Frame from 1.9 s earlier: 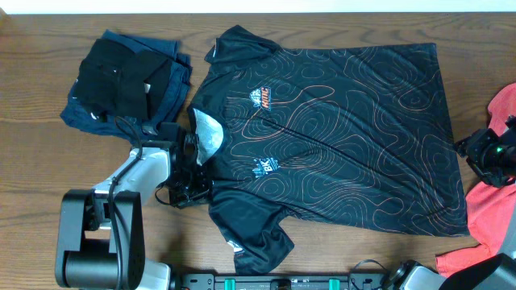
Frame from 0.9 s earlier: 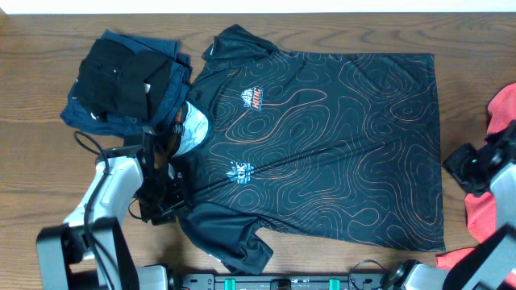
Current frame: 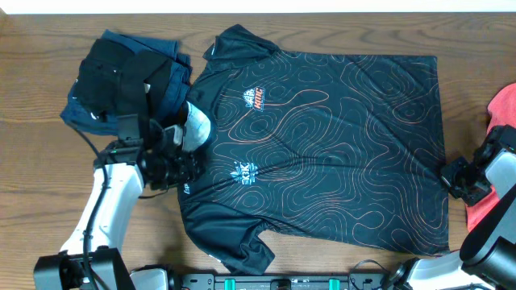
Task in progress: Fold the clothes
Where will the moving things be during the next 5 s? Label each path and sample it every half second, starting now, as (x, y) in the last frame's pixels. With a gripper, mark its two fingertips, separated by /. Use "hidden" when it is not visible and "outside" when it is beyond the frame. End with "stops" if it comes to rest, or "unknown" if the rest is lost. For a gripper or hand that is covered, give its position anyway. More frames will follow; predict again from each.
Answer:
robot's left gripper: (187, 173)/(205, 168) (192, 184)/(211, 179) (190, 220)/(212, 210) (191, 244)/(211, 229) (204, 232)/(205, 232) (198, 204)/(199, 203) (193, 203)/(194, 202) stops
robot's right gripper: (449, 189)/(449, 189) (449, 166)/(461, 180) (461, 135)/(475, 153) (459, 135)/(474, 152) (460, 136)/(475, 154) (456, 176)/(470, 198) (436, 217)/(449, 239) (430, 231)/(439, 248) (429, 209)/(440, 230) (424, 210)/(435, 231) (440, 226)/(446, 247)

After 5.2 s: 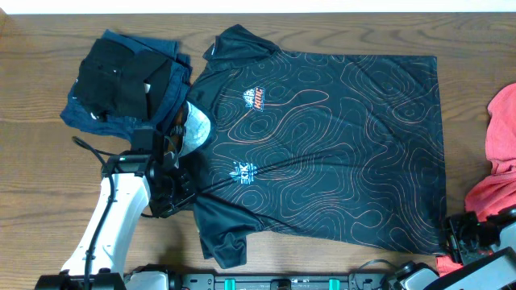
robot's left gripper: (192, 202)/(194, 201) (192, 202)/(194, 201) (192, 202)/(194, 201) (192, 202)/(195, 201) (191, 202)/(195, 201) (191, 202)/(195, 200) (191, 202)/(195, 200) (200, 206)/(210, 202) (207, 246)/(221, 237) (211, 249)/(223, 239) (204, 252)/(213, 246)
robot's right gripper: (437, 229)/(443, 248) (434, 234)/(439, 249) (425, 228)/(430, 245) (426, 235)/(432, 254) (428, 238)/(434, 259) (434, 250)/(435, 254) (435, 238)/(435, 238) (437, 215)/(437, 215) (436, 208)/(436, 208) stops

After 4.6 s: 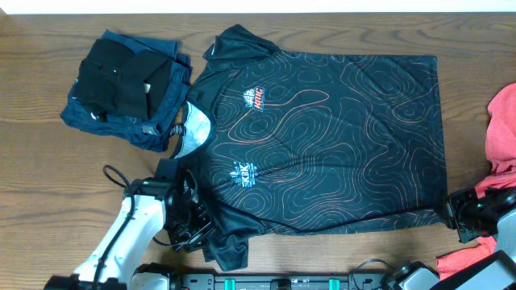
black contour-patterned T-shirt: (311, 144) (311, 144) (311, 143) (312, 141) (312, 138) (312, 135) (314, 128) (314, 121) (314, 116) stops
robot's left gripper: (210, 245)/(223, 235) (200, 255)/(210, 248) (203, 260)/(212, 252) (212, 254)/(213, 253) (189, 228)/(190, 228) (190, 209)/(191, 208) (207, 166)/(207, 166) (206, 138)/(207, 137) (204, 113)/(205, 113) (207, 108)/(208, 108) (206, 107)/(207, 106)
robot's right gripper: (436, 208)/(436, 208) (436, 208)/(436, 208) (437, 207)/(437, 207) (437, 207)/(437, 207) (449, 195)/(449, 195) (446, 186)/(446, 186) (451, 162)/(451, 162) (458, 140)/(458, 140) (460, 136)/(460, 136) (458, 141)/(458, 141) (453, 134)/(455, 142)

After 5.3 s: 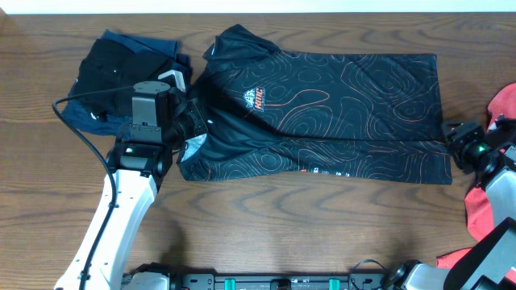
black contour-patterned T-shirt: (314, 115) (314, 115) (314, 116) (314, 116) (315, 118) (320, 123) (324, 128) stops
robot's left gripper: (205, 106)/(205, 106) (196, 113)/(212, 108) (205, 163)/(225, 158) (197, 182)/(217, 178) (199, 183)/(205, 182) (189, 187)/(190, 187) (194, 189)/(203, 186) (193, 167)/(209, 162) stops
robot's right gripper: (443, 124)/(449, 140) (428, 139)/(435, 155) (421, 167)/(431, 184) (438, 178)/(449, 197) (442, 188)/(442, 188) (460, 195)/(460, 195) (464, 179)/(473, 194) (451, 161)/(461, 175) (448, 162)/(454, 173) (448, 168)/(451, 174) (454, 155)/(454, 155)

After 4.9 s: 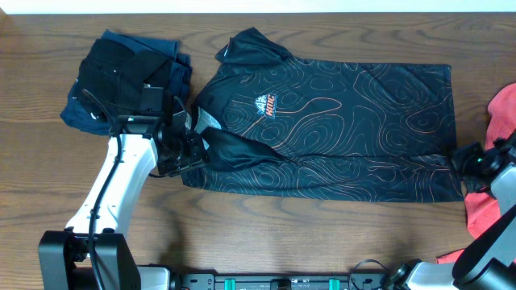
robot's left gripper: (194, 164)/(210, 159) (194, 163)/(210, 158) (194, 164)/(210, 158) (193, 164)/(210, 158) (194, 163)/(210, 158) (222, 157)/(238, 158) (227, 166)/(243, 168) (236, 163)/(237, 163) (236, 161)/(247, 162) (236, 161)/(249, 163) (241, 169)/(242, 169)
robot's right gripper: (452, 158)/(452, 158) (451, 156)/(457, 171) (444, 159)/(446, 164) (456, 160)/(456, 160) (459, 143)/(459, 143) (455, 128)/(459, 143) (451, 126)/(456, 140) stops

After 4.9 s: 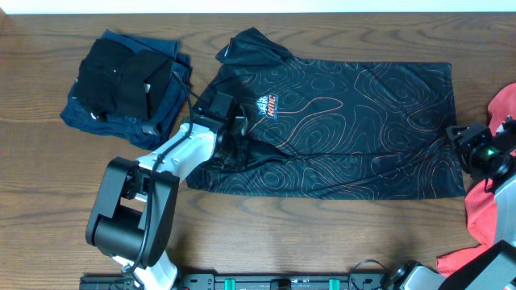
robot's left gripper: (242, 165)/(243, 165) (246, 146)/(247, 146) (257, 113)/(258, 113) (266, 116)/(275, 117) (247, 127)/(264, 130) (257, 130)/(260, 131) (275, 106)/(275, 106) (255, 123)/(270, 124) (259, 132)/(260, 132) (269, 115)/(269, 115) (278, 100)/(280, 100)

